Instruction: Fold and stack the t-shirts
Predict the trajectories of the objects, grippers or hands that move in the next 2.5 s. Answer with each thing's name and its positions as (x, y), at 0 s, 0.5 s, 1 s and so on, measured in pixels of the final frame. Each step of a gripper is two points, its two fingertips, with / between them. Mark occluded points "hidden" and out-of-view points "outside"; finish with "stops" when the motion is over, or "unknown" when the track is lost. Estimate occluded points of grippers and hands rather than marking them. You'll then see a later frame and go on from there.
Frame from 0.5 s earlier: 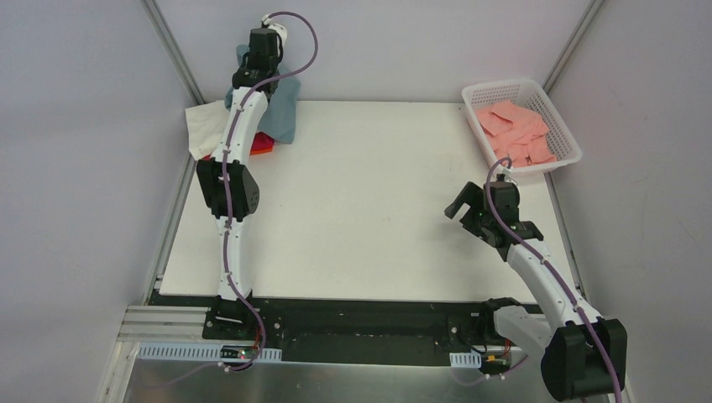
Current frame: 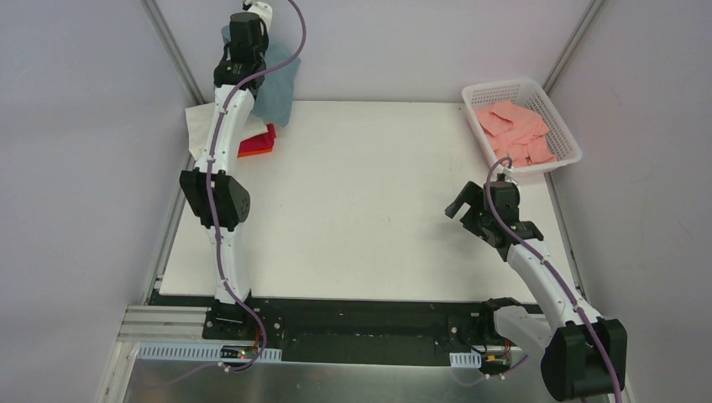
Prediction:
blue folded t-shirt: (261, 76) (242, 101) (237, 106) (236, 112) stops
robot's left gripper: (241, 54)/(242, 54) (219, 84)/(220, 84) (210, 85)/(213, 86) (186, 79)/(219, 77) (230, 126)/(262, 112) (287, 211)/(319, 205)

